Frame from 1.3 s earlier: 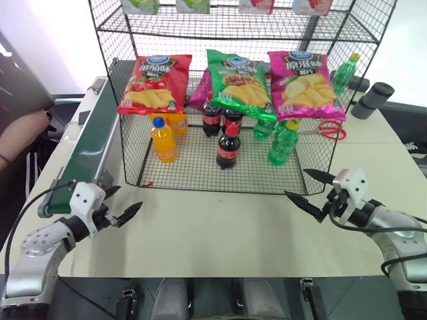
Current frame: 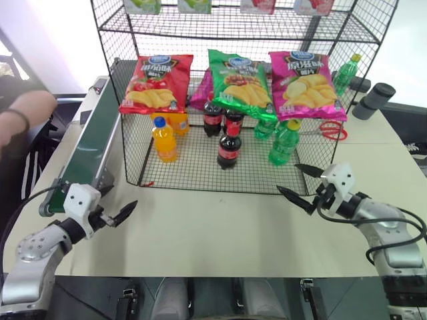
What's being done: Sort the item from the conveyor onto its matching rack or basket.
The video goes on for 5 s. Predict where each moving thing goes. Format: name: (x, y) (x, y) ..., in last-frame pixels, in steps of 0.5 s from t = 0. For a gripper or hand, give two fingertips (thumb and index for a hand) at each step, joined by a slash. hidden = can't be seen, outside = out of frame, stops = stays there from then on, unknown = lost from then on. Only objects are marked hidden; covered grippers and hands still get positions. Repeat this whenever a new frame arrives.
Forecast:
cola bottle with red cap: (228, 147) (228, 147) (217, 159) (79, 124) (87, 45) (115, 53) (108, 66) (98, 82) (88, 101) (75, 122) (61, 142)
left gripper: (114, 185)/(138, 200) (113, 182)/(138, 197) (111, 182)/(135, 197) (109, 181)/(133, 196) (103, 178)/(129, 192) (99, 174)/(126, 186) (65, 174)/(97, 177) (49, 169)/(85, 169) (46, 163)/(84, 161) (44, 161)/(81, 158) (41, 163)/(76, 160)
right gripper: (294, 165)/(276, 185) (291, 157)/(273, 179) (291, 157)/(273, 179) (292, 155)/(274, 177) (292, 151)/(273, 171) (298, 143)/(277, 164) (278, 151)/(259, 172) (247, 166)/(231, 191) (221, 179)/(208, 209) (214, 183)/(202, 214) (214, 183)/(202, 214)
human hand: outside (187, 134)/(203, 123) (212, 157)/(225, 138) (50, 92)/(65, 83) (72, 28)/(87, 23) (99, 28)/(114, 24) outside outside outside outside outside

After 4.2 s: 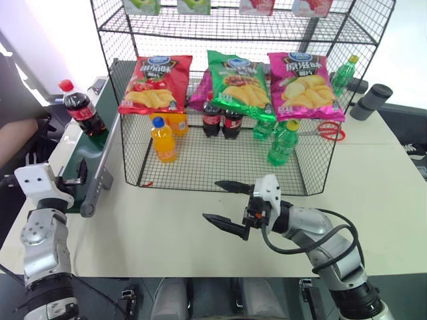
cola bottle with red cap: (83, 110) (70, 130) (56, 149) (59, 147) (152, 165) (212, 180) (219, 180) (223, 165) (227, 150) (226, 145) (226, 144)
left gripper: (45, 160)/(83, 157) (43, 162)/(79, 159) (40, 164)/(75, 161) (51, 154)/(86, 155) (146, 165)/(167, 182) (208, 174)/(220, 202) (213, 175)/(225, 203) (187, 173)/(204, 196) (161, 170)/(182, 188) (154, 170)/(176, 187) (148, 172)/(170, 189)
right gripper: (214, 183)/(202, 214) (214, 183)/(202, 214) (214, 183)/(202, 215) (214, 180)/(203, 211) (219, 172)/(205, 200) (223, 167)/(207, 192) (225, 167)/(209, 191) (230, 156)/(213, 172) (234, 144)/(216, 154) (250, 146)/(230, 156) (274, 154)/(254, 170)

